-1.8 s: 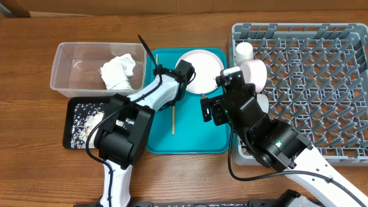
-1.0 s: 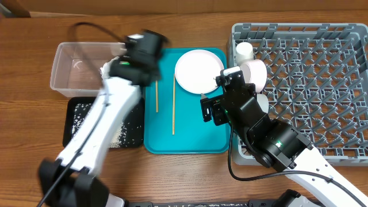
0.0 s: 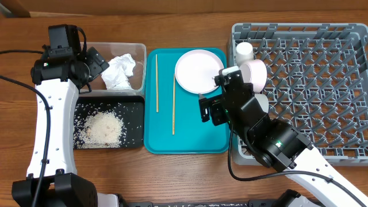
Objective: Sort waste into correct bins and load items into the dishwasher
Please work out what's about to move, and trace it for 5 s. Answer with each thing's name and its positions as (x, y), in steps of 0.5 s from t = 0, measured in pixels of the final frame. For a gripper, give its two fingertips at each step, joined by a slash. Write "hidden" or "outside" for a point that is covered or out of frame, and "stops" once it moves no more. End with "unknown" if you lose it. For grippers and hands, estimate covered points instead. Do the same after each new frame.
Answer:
robot's right gripper: (202, 98)/(234, 87) (168, 106)/(194, 93) (165, 104)/(177, 101) (153, 101)/(163, 97) (150, 109)/(157, 105) (152, 107)/(159, 103) (157, 104)/(158, 104) (162, 96)/(162, 96) (151, 90)/(160, 87) (156, 92)/(164, 91) (157, 96)/(164, 95)

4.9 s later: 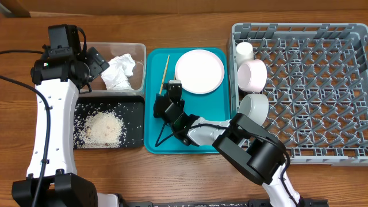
robot's right gripper: (158, 95)/(164, 95) (157, 96)/(164, 95) (148, 100)/(155, 98) (152, 103)/(159, 101) (158, 104)/(165, 102) (159, 103)/(168, 100) (154, 84)/(162, 83) (166, 76)/(174, 76) (162, 78)/(169, 78) (161, 81)/(167, 81) (159, 85)/(165, 84)

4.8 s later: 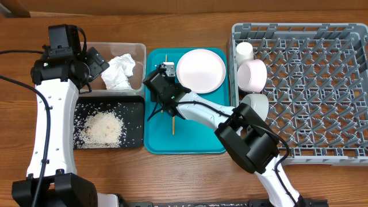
wooden chopstick: (164, 83) (164, 83) (164, 83) (164, 72) (198, 63) (248, 65) (264, 67) (275, 71) (275, 74) (274, 77) (273, 78)
robot's right gripper: (158, 85)/(165, 85) (160, 86)/(166, 86) (165, 85)/(165, 85) (160, 77)/(160, 77) (205, 67)/(205, 67) (250, 73)/(250, 73) (271, 72)/(271, 72) (277, 77)/(277, 77) (277, 78)/(277, 78) (279, 79)/(285, 78) (279, 82)/(285, 82)

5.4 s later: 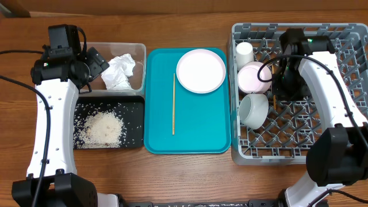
wooden chopstick: (273, 81) (273, 82) (273, 83) (273, 85) (274, 86) (277, 84) (280, 79) (279, 75) (274, 79) (273, 83) (274, 84)
robot's right gripper: (282, 101)/(289, 101) (277, 100)/(284, 101) (276, 103)/(281, 104) (270, 106)/(275, 107) (275, 104)/(275, 104) (279, 98)/(280, 98) (281, 96)/(282, 96) (282, 88)/(282, 89) (275, 97)/(281, 98) (268, 99)/(277, 100) (259, 84)/(268, 86)

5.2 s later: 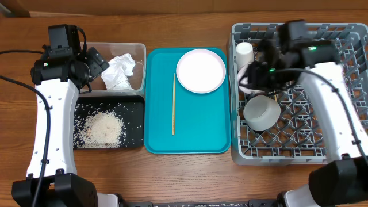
wooden chopstick: (174, 104) (174, 104) (174, 104) (175, 100) (176, 94) (192, 88) (268, 79) (275, 82) (278, 84) (276, 85) (275, 85)
robot's right gripper: (238, 86)/(246, 86) (187, 100)/(197, 99) (171, 102)/(180, 101) (169, 108)/(177, 107) (174, 109)/(174, 109) (205, 89)/(205, 89) (268, 84)/(268, 84) (275, 88)/(275, 88) (282, 90)/(282, 90) (279, 90)/(286, 89) (256, 78)/(266, 78)

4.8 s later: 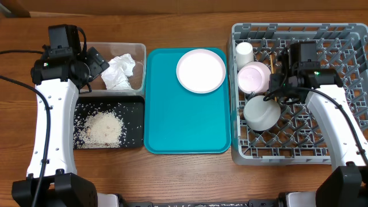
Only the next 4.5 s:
white round plate: (201, 71) (201, 71) (201, 71) (201, 71) (200, 74) (193, 90) (181, 107) (179, 109) (181, 108) (182, 107)
robot's right gripper: (271, 87)/(282, 86) (233, 74)/(239, 75) (193, 79)/(193, 79) (188, 84)/(188, 84) (189, 87)/(190, 86) (179, 108)/(179, 108) (172, 124)/(172, 124) (185, 100)/(191, 99) (191, 95)/(199, 92) (196, 91)/(203, 88)

